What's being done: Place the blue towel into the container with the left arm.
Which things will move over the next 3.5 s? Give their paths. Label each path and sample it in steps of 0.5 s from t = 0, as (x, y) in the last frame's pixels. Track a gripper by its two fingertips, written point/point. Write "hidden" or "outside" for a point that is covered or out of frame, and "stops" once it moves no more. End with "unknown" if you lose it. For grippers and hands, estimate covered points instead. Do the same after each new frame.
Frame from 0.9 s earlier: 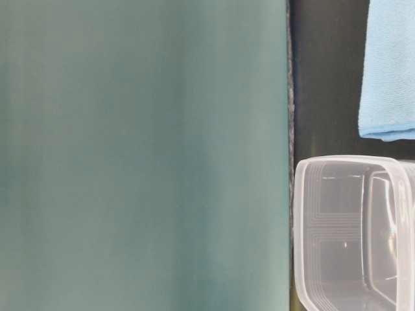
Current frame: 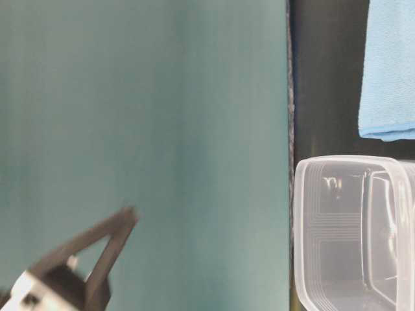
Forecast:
blue towel: (390, 67) (390, 67) (390, 67) (389, 67) (283, 83) (219, 150) (225, 230) (239, 233)
black robot gripper: (130, 208)/(137, 216) (225, 148)/(230, 159) (320, 88)/(323, 103) (413, 29)/(413, 47) (269, 64)/(270, 78) (185, 146)/(187, 157) (193, 234)/(196, 245) (208, 240)/(212, 251)

